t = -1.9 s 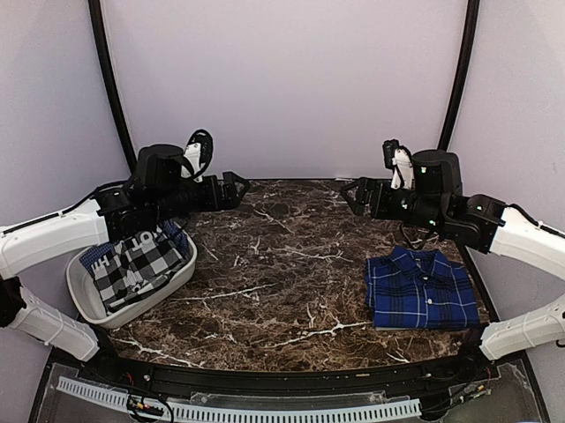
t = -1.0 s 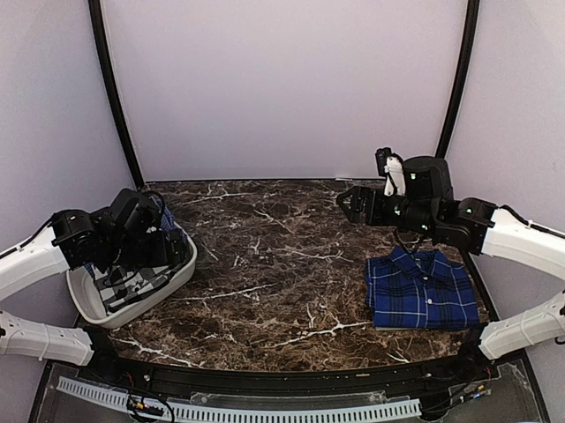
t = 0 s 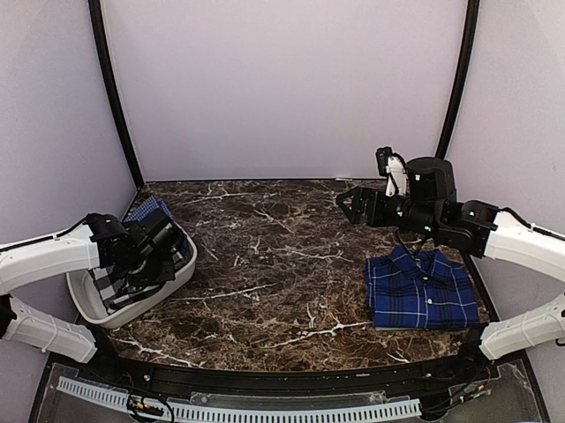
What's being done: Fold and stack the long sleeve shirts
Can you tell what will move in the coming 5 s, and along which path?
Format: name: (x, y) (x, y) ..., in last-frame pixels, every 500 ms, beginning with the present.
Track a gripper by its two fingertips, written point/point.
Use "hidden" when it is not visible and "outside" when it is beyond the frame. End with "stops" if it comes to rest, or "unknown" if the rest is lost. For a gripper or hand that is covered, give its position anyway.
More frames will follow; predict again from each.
black and white checked shirt: (139, 268) (190, 253) (235, 262) (265, 274) (266, 273) (275, 256) (299, 241) (327, 236) (337, 256) stops
robot's left gripper: (162, 274)/(162, 274) (226, 182)/(227, 181) (287, 142)/(287, 141) (282, 182)/(283, 182) (283, 174)/(283, 174) (283, 160)/(283, 160) (276, 90)/(276, 90) (285, 174)/(286, 170) (259, 233)/(271, 224) (275, 272)/(289, 266) (294, 270)/(297, 268)
robot's right gripper: (337, 199)/(368, 201) (342, 195)/(374, 196) (358, 174)/(391, 178) (335, 200)/(367, 197) (309, 228)/(333, 217) (317, 189)/(318, 189) (367, 92)/(368, 92) (353, 169)/(353, 169) (367, 202)/(368, 202) (370, 204)/(371, 204) (370, 207)/(371, 207)

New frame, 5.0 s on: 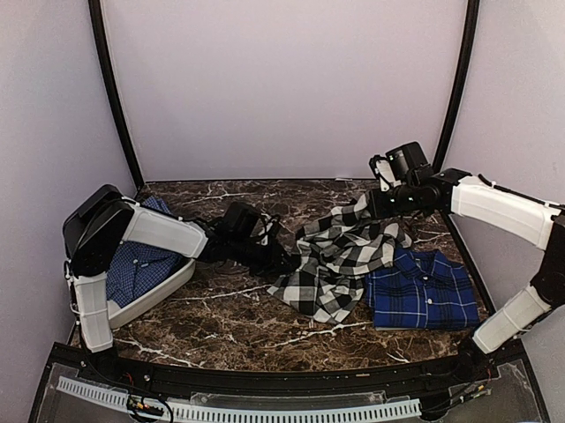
black and white checked shirt: (337, 256) (337, 256) (338, 256) (339, 255) (339, 254) (328, 216) (323, 179) (328, 168) (303, 234) (288, 271) (288, 272)
robot's left gripper: (292, 271)/(297, 268) (282, 251)/(283, 251) (274, 220)/(280, 218) (287, 272)/(309, 271) (302, 280)/(305, 280) (273, 222)/(274, 222) (230, 123)/(231, 123) (208, 69)/(209, 69) (234, 188)/(245, 188) (229, 203)/(244, 200) (259, 240)/(273, 239)
robot's right gripper: (370, 207)/(371, 207) (372, 207)/(373, 207) (374, 199)/(374, 199) (375, 196)/(376, 196) (377, 205)/(378, 205) (380, 173)/(381, 173) (421, 95)/(421, 95) (444, 56)/(444, 56) (352, 187)/(361, 186) (340, 206)/(353, 206) (335, 259)/(345, 261)

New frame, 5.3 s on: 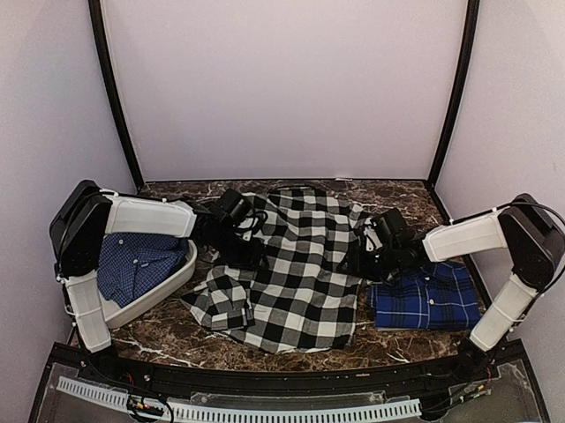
black and white checked shirt: (289, 272) (289, 272) (293, 274) (302, 277) (302, 277) (304, 276) (307, 274) stops
folded blue plaid shirt: (424, 291) (428, 293) (438, 295) (448, 296) stops
robot's left gripper: (255, 267)/(268, 268) (246, 275)/(260, 275) (247, 277)/(261, 276) (262, 284)/(276, 282) (241, 277)/(258, 276) (210, 294)/(228, 295) (216, 305)/(230, 305) (221, 307)/(230, 307) (220, 314)/(226, 314) (221, 315)/(226, 315) (224, 314)/(225, 314)
robot's right gripper: (338, 268)/(356, 273) (339, 265)/(364, 273) (361, 285)/(387, 296) (361, 266)/(388, 278) (360, 287)/(373, 290) (375, 269)/(375, 269) (346, 267)/(364, 265) (332, 291)/(352, 286) (295, 319)/(312, 313) (277, 329)/(293, 322) (276, 322)/(277, 322)

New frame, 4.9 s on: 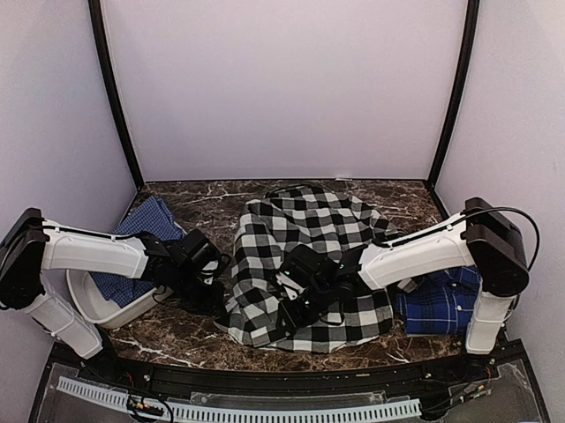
black and white checked shirt: (309, 273) (312, 271) (313, 265) (311, 262) (310, 267) (309, 272) (307, 272) (303, 269) stops
robot's left gripper: (224, 314)/(226, 314) (223, 312)/(223, 312) (220, 312)/(220, 313) (219, 312)/(220, 312) (202, 242)/(219, 232) (216, 222)/(224, 204) (207, 205)/(210, 191) (185, 168)/(185, 168) (163, 137)/(163, 136) (157, 141)/(157, 141) (179, 145)/(179, 144)
robot's right gripper: (278, 329)/(284, 326) (270, 278)/(271, 277) (279, 146)/(280, 146) (273, 105)/(274, 105) (237, 188)/(237, 188) (219, 190)/(219, 191) (219, 198)/(219, 199) (220, 204)/(226, 207) (272, 194)/(282, 198) (282, 207)/(287, 208) (289, 208)/(292, 211)

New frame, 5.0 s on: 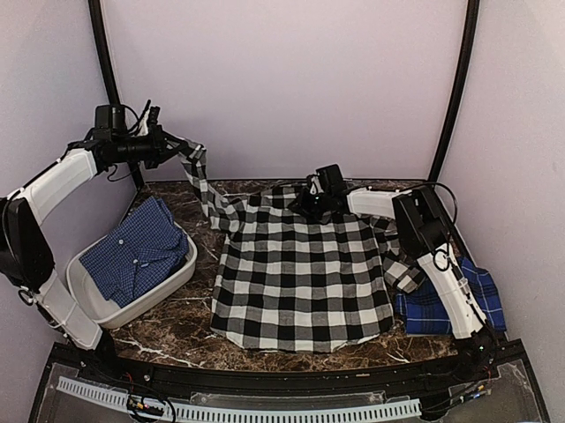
black and white checked shirt: (303, 268) (305, 266) (306, 267) (306, 268) (306, 268) (307, 267) (308, 266) (308, 264) (309, 263) (309, 262) (316, 261)
robot's left gripper: (187, 146)/(187, 146) (230, 165)/(230, 164) (276, 203)/(277, 203) (286, 206)/(287, 206) (286, 200)/(286, 199) (270, 202)/(281, 195) (226, 257)/(240, 253) (208, 313)/(223, 310) (209, 311)/(216, 309) (213, 312)/(214, 312) (251, 279)/(252, 279)
robot's right gripper: (290, 207)/(294, 210) (290, 200)/(296, 205) (306, 174)/(319, 182) (287, 216)/(306, 213) (283, 208)/(287, 207) (291, 200)/(291, 200) (303, 183)/(304, 183) (308, 161)/(309, 161) (308, 156)/(309, 156) (306, 154)/(307, 154) (318, 140)/(319, 140)

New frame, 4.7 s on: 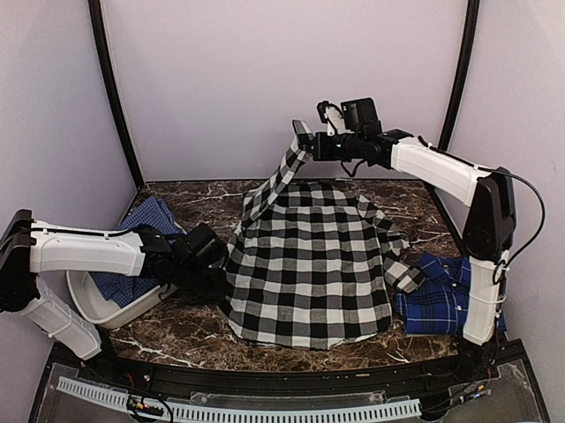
black and white checked shirt: (310, 262) (322, 260) (331, 259) (333, 260) (333, 260) (334, 260) (334, 262) (333, 266) (332, 269) stops
robot's left gripper: (222, 298)/(223, 298) (280, 288)/(280, 288) (311, 300)/(311, 300) (314, 306)/(314, 306) (314, 316)/(314, 316) (315, 317)/(315, 317) (315, 318)/(321, 319) (313, 275)/(325, 275) (277, 247)/(287, 243) (269, 249)/(279, 245) (269, 251)/(279, 247)
robot's right gripper: (308, 148)/(308, 148) (337, 147)/(338, 147) (365, 144)/(366, 144) (369, 159)/(370, 159) (369, 159)/(370, 159) (373, 149)/(373, 149) (371, 163)/(372, 163) (355, 182)/(356, 182) (322, 227)/(323, 227) (308, 275)/(308, 274) (304, 285)/(306, 284)

